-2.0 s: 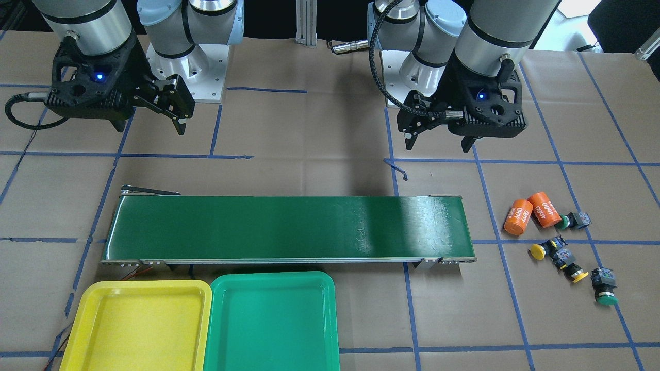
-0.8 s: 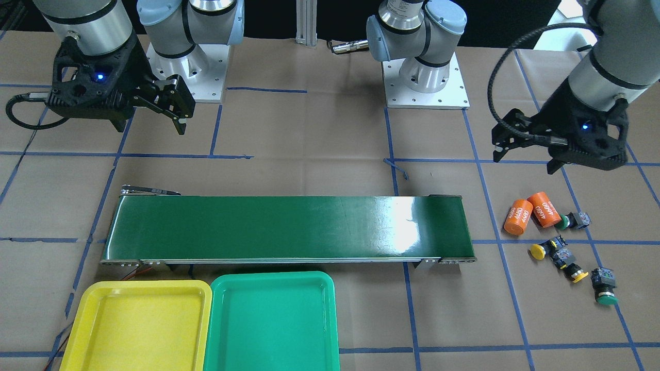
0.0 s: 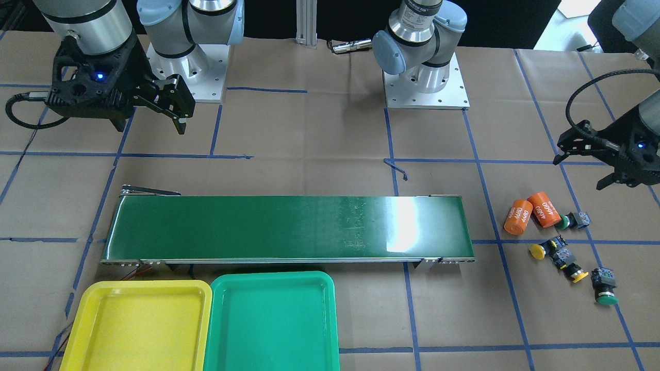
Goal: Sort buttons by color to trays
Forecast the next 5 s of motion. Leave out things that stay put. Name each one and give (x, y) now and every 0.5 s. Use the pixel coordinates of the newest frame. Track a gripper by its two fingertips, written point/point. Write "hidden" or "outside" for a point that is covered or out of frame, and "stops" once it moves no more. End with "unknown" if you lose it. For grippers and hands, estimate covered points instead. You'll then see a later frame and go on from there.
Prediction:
green push button: (573, 221) (573, 221) (573, 221) (573, 221) (573, 221) (574, 220) (577, 218) (572, 216) (518, 217) (460, 218) (411, 220)
robot's left gripper: (597, 189)/(558, 166) (617, 217)/(583, 189) (615, 233)/(587, 203) (598, 241)/(578, 209) (577, 236)/(561, 207) (576, 232)/(567, 217) (581, 227)/(572, 212) (576, 225)/(566, 209) (494, 232)/(489, 213) (429, 235)/(429, 217) (418, 229)/(417, 212)
robot's right gripper: (181, 131)/(126, 128) (181, 131)/(126, 128) (181, 130)/(126, 128) (181, 130)/(126, 128) (181, 130)/(126, 128) (181, 130)/(126, 128) (181, 130)/(126, 128) (181, 130)/(126, 128) (185, 127)/(130, 133) (190, 124)/(141, 144) (193, 119)/(165, 157)

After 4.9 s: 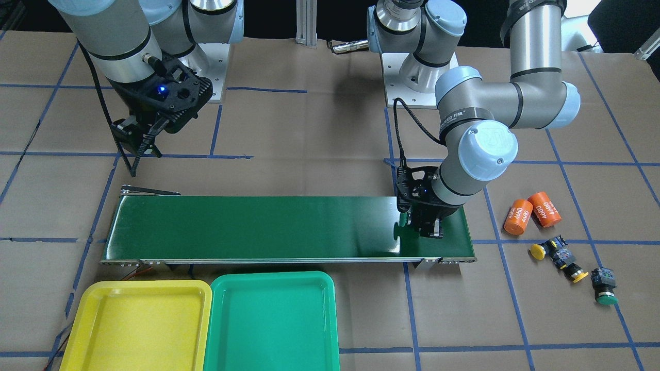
green push button: (415, 220) (397, 220) (380, 221) (360, 222) (338, 222) (317, 222) (296, 222) (275, 222) (253, 226) (234, 236) (235, 264)
orange cylinder: (518, 216) (518, 216) (518, 216) (519, 217) (520, 217) (522, 217) (484, 216) (444, 214) (418, 214) (401, 214) (378, 215)
robot's left gripper: (418, 229)/(418, 212) (451, 231)/(444, 199) (521, 215)/(497, 183) (541, 224)/(512, 200) (532, 227)/(506, 208) (527, 222)/(511, 211) (500, 222)/(485, 207) (445, 221)/(437, 203) (430, 226)/(424, 201) (456, 226)/(440, 191) (521, 217)/(493, 187)
robot's right gripper: (193, 119)/(159, 154) (191, 134)/(176, 174) (192, 150)/(181, 189) (203, 156)/(193, 195) (219, 174)/(210, 214) (264, 198)/(258, 235) (292, 207)/(287, 243) (286, 209)/(281, 243) (254, 218)/(248, 243) (230, 226)/(226, 242) (232, 261)/(227, 278)

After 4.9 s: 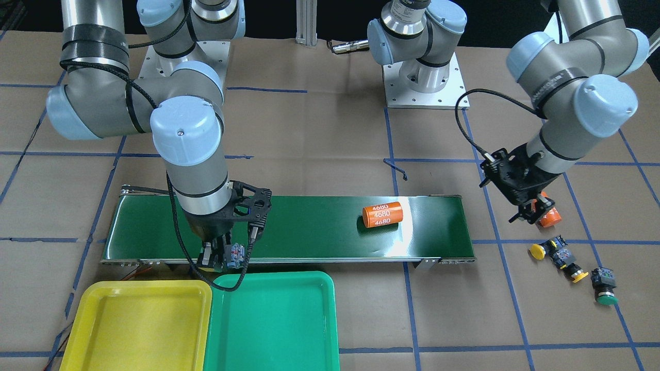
green push button: (228, 256) (262, 295) (274, 309) stops
orange cylinder: (383, 214) (360, 215) (339, 215) (317, 215) (295, 215) (276, 215) (257, 215) (230, 215) (210, 215) (190, 215) (166, 214)
orange cylinder: (543, 209) (543, 209) (543, 209) (542, 210) (541, 210) (547, 209) (553, 208) (497, 210) (447, 211) (418, 213) (398, 216)
robot's left gripper: (507, 219)/(481, 187) (560, 212)/(525, 189) (578, 213)/(543, 203) (564, 211)/(533, 207) (551, 211)/(528, 209) (556, 208)/(538, 206) (559, 209)/(538, 203) (513, 214)/(495, 200) (440, 220)/(431, 201) (419, 225)/(413, 206) (459, 234)/(442, 198)
robot's right gripper: (228, 249)/(223, 267) (262, 293)/(259, 313) (274, 285)/(269, 322) (259, 233)/(250, 277) (244, 161)/(233, 205) (245, 151)/(235, 194) stops

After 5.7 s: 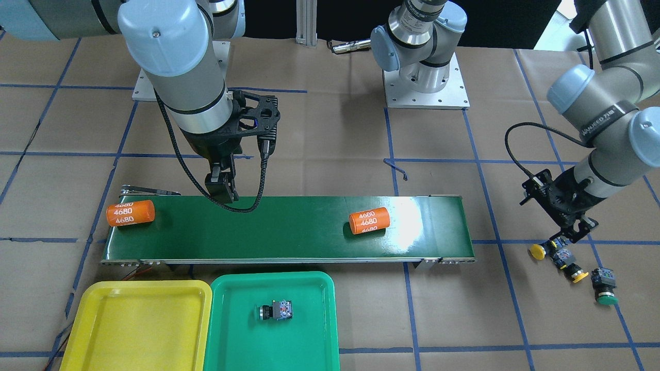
orange cylinder: (130, 213) (96, 224) (62, 234) stops
orange cylinder: (369, 221) (344, 221) (318, 221) (301, 221) (284, 221) (261, 221) (234, 221) (206, 221) (182, 220) (159, 220) (136, 220)
yellow push button: (548, 247) (548, 247) (548, 247) (534, 245) (520, 243) (476, 235) (414, 222) (385, 223) (363, 223) (341, 223) (317, 223)
robot's left gripper: (554, 240)/(528, 209) (561, 258)/(537, 227) (549, 261)/(530, 233) (540, 256)/(532, 244) (503, 249)/(497, 236) (440, 232)/(438, 219) (414, 228)/(411, 212) (483, 244)/(472, 208) (533, 256)/(528, 220) (560, 266)/(560, 232) (568, 277)/(572, 246)
robot's right gripper: (236, 154)/(233, 197) (234, 152)/(232, 195) (234, 141)/(232, 181) (236, 143)/(234, 183) (237, 144)/(234, 184) (238, 143)/(234, 184) (238, 143)/(234, 184) (238, 144)/(234, 184) (242, 152)/(237, 192) (273, 184)/(265, 223) (307, 206)/(300, 243)

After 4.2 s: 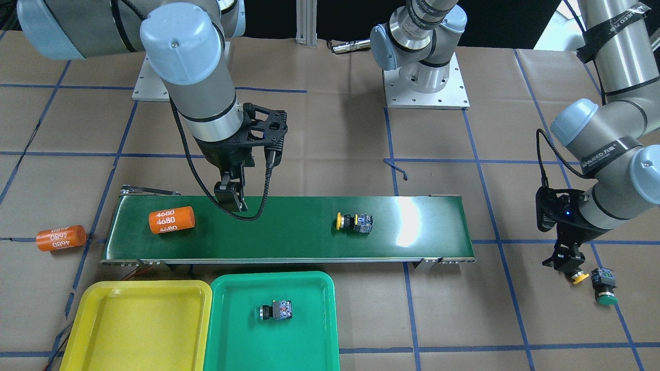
orange cylinder: (171, 220) (149, 220) (127, 225) (107, 243) (87, 260) (82, 270) (87, 275) stops
yellow push button: (354, 223) (331, 223) (308, 223) (286, 223) (264, 223) (235, 229) (202, 240) (180, 261) (165, 289) (160, 302) (161, 301)
yellow push button: (569, 266) (569, 266) (569, 266) (569, 266) (569, 266) (562, 255) (550, 238) hidden hidden hidden (407, 223)
robot's left gripper: (544, 262)/(542, 226) (567, 271)/(569, 238) (566, 279)/(571, 248) (565, 279)/(570, 249) (566, 278)/(569, 250) (566, 275)/(567, 253) (560, 252)/(556, 234) (504, 237)/(496, 217) (445, 226)/(437, 208) (448, 230)/(436, 206) (515, 241)/(487, 209)
robot's right gripper: (251, 166)/(243, 206) (292, 196)/(284, 234) (308, 207)/(302, 244) (294, 205)/(288, 241) (277, 207)/(270, 237) (254, 216)/(251, 229) (221, 222)/(217, 236) (174, 271)/(171, 286) (159, 297)/(155, 316) (169, 252)/(155, 296) (232, 197)/(214, 238)

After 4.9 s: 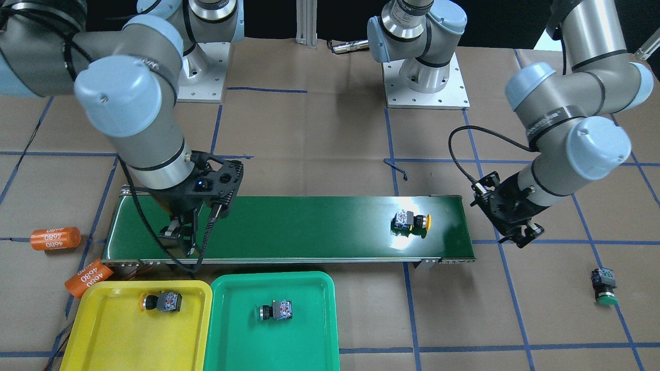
yellow push button: (411, 223) (392, 222) (373, 222) (352, 222) (330, 222) (307, 222) (280, 224) (251, 227) (222, 230) hidden hidden
green push button: (604, 286) (604, 286) (604, 286) (604, 286) (601, 284) (591, 275) (544, 258) (472, 237) (400, 215) (380, 216) (365, 218)
robot's left gripper: (500, 239)/(475, 206) (563, 249)/(528, 223) (618, 273)/(578, 253) (628, 287)/(588, 271) (616, 283)/(586, 271) (609, 274)/(592, 266) (551, 258)/(536, 245) (460, 246)/(452, 229) (408, 223)/(407, 206) (402, 223)/(400, 200) (424, 209)/(407, 171)
robot's right gripper: (216, 207)/(199, 250) (258, 179)/(243, 218) (260, 174)/(256, 213) (262, 174)/(263, 213) (282, 180)/(281, 217) (299, 195)/(299, 231) (287, 198)/(285, 232) (261, 212)/(259, 232) (225, 222)/(222, 239) (170, 270)/(167, 291) (147, 323)/(143, 345)

